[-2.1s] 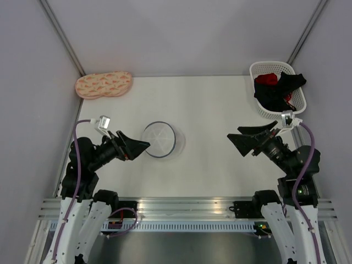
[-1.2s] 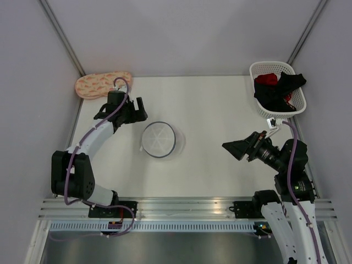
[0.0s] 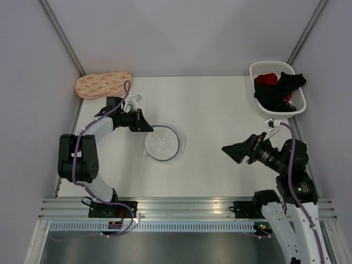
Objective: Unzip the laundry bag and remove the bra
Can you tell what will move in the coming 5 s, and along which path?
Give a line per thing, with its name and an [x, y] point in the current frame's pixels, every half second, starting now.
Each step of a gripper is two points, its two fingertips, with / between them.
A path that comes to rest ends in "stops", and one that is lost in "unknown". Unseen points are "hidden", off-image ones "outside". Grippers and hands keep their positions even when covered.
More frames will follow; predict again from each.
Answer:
white mesh laundry bag: [164, 143] [172, 147] [173, 147] [177, 147] [179, 146] [179, 145] [179, 145] [180, 145] [180, 145] [178, 146] [178, 149]
robot's left gripper: [153, 130]/[153, 130] [160, 137]/[160, 137] [157, 136]/[157, 136] [162, 142]/[162, 142] [164, 140]/[164, 140] [163, 140]/[163, 140] [163, 140]/[163, 140] [164, 140]/[164, 140] [164, 140]/[164, 140] [162, 142]/[162, 142] [160, 145]/[160, 145]
robot's right gripper: [223, 147]/[233, 145] [223, 146]/[234, 144] [217, 140]/[229, 141] [183, 152]/[197, 147] [166, 160]/[181, 155] [167, 161]/[180, 158] [163, 163]/[176, 161] [166, 158]/[177, 157] [173, 150]/[180, 149] [183, 151]/[183, 151] [194, 154]/[194, 154]

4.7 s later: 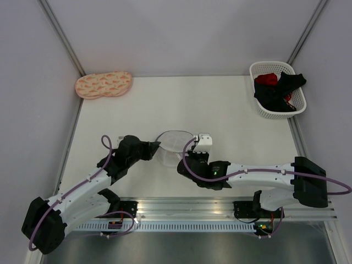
white mesh laundry bag: [175, 148] [180, 150] [185, 150] [180, 153] [177, 154] [177, 155] [177, 153] [182, 146] [187, 138] [182, 145] [178, 150]
robot's left gripper: [159, 142]/[159, 142] [162, 144]/[162, 144] [167, 131]/[174, 120] [155, 153]/[164, 143] [152, 168]/[160, 156] [160, 156]/[161, 155] [162, 151]/[162, 151] [169, 141]/[169, 141] [170, 128]/[181, 124] [156, 161]/[165, 154] [164, 164]/[171, 152]
robot's right gripper: [192, 154]/[192, 154] [198, 156]/[198, 156] [203, 159]/[203, 159] [176, 168]/[176, 168] [164, 177]/[164, 177] [165, 176]/[165, 176] [173, 173]/[173, 173] [199, 164]/[199, 164] [206, 154]/[206, 154] [178, 164]/[178, 164] [169, 171]/[169, 171]

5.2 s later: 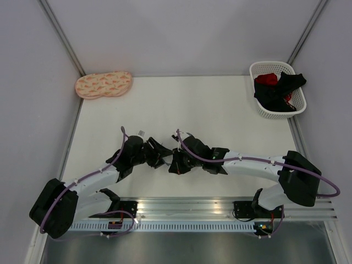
white mesh laundry bag: [177, 152] [177, 151] [185, 148] [189, 140] [192, 146] [190, 157] [187, 159] [179, 157] [171, 155] [174, 150] [176, 149]
robot's left gripper: [169, 159]/[173, 152] [171, 148]/[171, 147] [177, 143]/[178, 143] [167, 129]/[182, 125] [158, 158]/[169, 149] [172, 152]/[181, 144] [181, 150]/[181, 150] [176, 149]/[176, 149] [169, 144]/[169, 144] [170, 142]/[174, 140] [158, 145]/[168, 138]
robot's right gripper: [170, 171]/[170, 171] [181, 166]/[181, 166] [202, 156]/[202, 156] [206, 150]/[206, 150] [181, 166]/[181, 166] [174, 169]/[174, 169] [176, 169]/[176, 169] [182, 182]/[182, 182] [191, 176]/[191, 176] [202, 157]/[202, 157] [191, 158]/[191, 158]

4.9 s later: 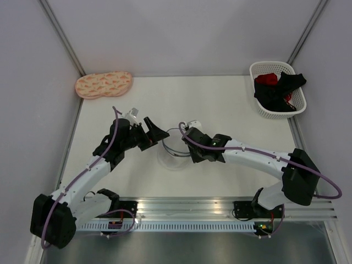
white mesh laundry bag: [176, 149] [173, 153] [173, 156] [173, 157] [174, 156] [179, 159] [180, 159] [180, 160] [180, 160] [179, 159] [182, 157]
robot's left gripper: [158, 141]/[169, 135] [160, 160]/[171, 150] [167, 149]/[170, 147] [168, 148]/[168, 148] [159, 150]/[169, 141] [148, 153]/[157, 143] [144, 159]/[153, 149] [141, 161]/[149, 151] [142, 164]/[151, 153] [158, 151]/[168, 141] [152, 147]/[165, 143]
robot's right gripper: [195, 156]/[195, 156] [176, 162]/[176, 162] [175, 167]/[175, 167] [180, 168]/[180, 168] [193, 167]/[193, 167] [202, 160]/[210, 155] [183, 159]/[195, 149] [172, 149]/[180, 142] [178, 148]/[178, 148] [183, 138]/[183, 138] [191, 136]/[191, 136]

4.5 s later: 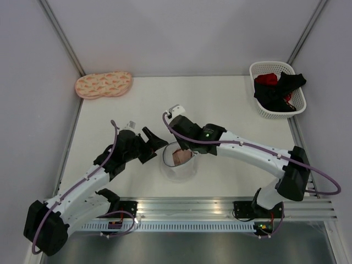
white mesh laundry bag: [179, 159] [182, 157] [185, 154] [188, 152] [186, 150] [186, 154] [186, 157] [185, 160] [182, 164] [176, 175] [184, 174]
pink bra: [181, 160] [183, 159] [185, 158] [187, 156] [176, 149] [173, 152] [172, 154] [171, 156] [168, 159] [165, 151] [179, 116]
robot's left gripper: [157, 153]/[167, 142] [153, 147]/[166, 142] [163, 153]/[175, 150] [174, 153]/[174, 153] [163, 141]/[163, 141] [159, 154]/[159, 154] [158, 157]/[158, 157] stops
robot's right gripper: [183, 139]/[183, 139] [190, 136]/[190, 136] [193, 137]/[193, 137] [198, 137]/[198, 137] [213, 147]/[227, 149] [189, 152]/[196, 151] [176, 150]/[183, 148] [175, 155]/[180, 154] [165, 160]/[165, 160] [164, 149]/[164, 149] [193, 107]/[193, 107]

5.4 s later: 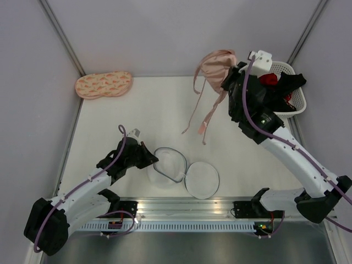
white mesh laundry bag: [184, 174] [183, 174] [182, 175] [181, 176] [181, 176] [181, 176] [181, 176] [182, 177] [179, 179] [174, 178] [169, 177]
pink bra: [217, 77] [272, 35] [294, 55] [304, 47] [294, 57] [285, 70] [277, 82] stops
robot's left gripper: [157, 159]/[157, 159] [156, 160]/[156, 160] [154, 164]/[154, 164] [155, 167]/[155, 167] [155, 166]/[155, 166] [155, 163]/[155, 163] [155, 165]/[155, 165] [155, 169]/[155, 169] stops
robot's right gripper: [233, 68]/[233, 68] [287, 31]/[287, 31] [313, 49]/[313, 49] [333, 36]/[333, 36] [285, 81]/[290, 86] [269, 69]/[284, 80] [216, 138]/[233, 143] [201, 178]/[218, 180] [198, 191]/[211, 192] [205, 190]/[205, 190] [181, 181]/[181, 181]

